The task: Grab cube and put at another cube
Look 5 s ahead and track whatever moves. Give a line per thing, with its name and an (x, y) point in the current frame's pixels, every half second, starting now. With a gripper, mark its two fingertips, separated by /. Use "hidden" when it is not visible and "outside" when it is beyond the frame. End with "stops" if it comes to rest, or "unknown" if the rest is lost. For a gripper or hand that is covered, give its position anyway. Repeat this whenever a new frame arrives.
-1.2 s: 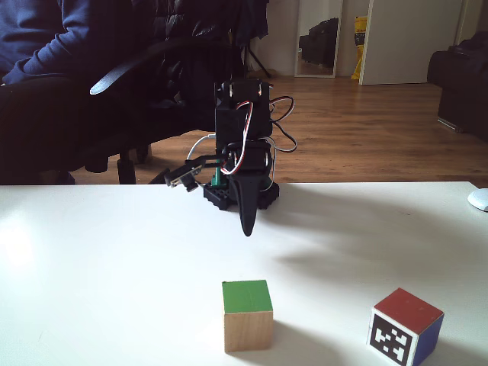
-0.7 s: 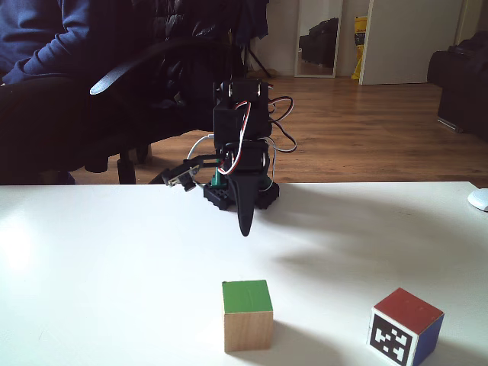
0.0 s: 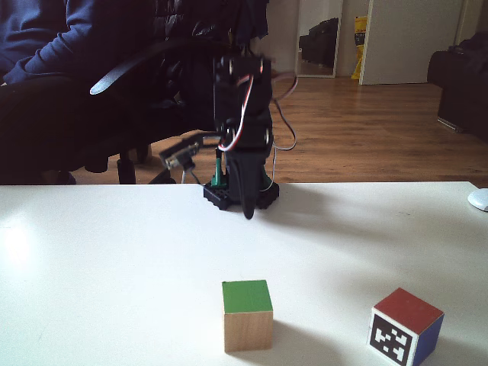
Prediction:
wooden cube with green top: (248, 315) (248, 315) (248, 315) (248, 315) (248, 315) (248, 315) (248, 316) (248, 316) (248, 316) (248, 316) (260, 309)
gripper: (262, 221)/(262, 221) (268, 223)/(273, 228) (265, 239)/(273, 254) (266, 249)/(276, 274) (266, 270)/(275, 303) (262, 279)/(270, 317) (257, 291)/(262, 333) (259, 299)/(263, 346) (258, 309)/(262, 359) (257, 314)/(260, 357) (264, 307)/(268, 334)

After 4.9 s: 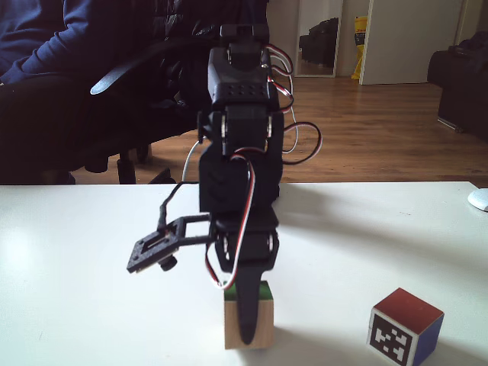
wooden cube with green top: (249, 313) (305, 292) (362, 270) (398, 264) (410, 269) (413, 280) (419, 288) stops
gripper: (259, 314)/(262, 342) (327, 267)/(342, 285) (381, 256)/(402, 271) (401, 267)/(426, 286) (416, 274)/(442, 295) (414, 281)/(441, 306) (418, 280)/(463, 322) (398, 187)/(444, 196) (270, 243)/(273, 242) (265, 253)/(265, 253) (261, 242)/(261, 242)

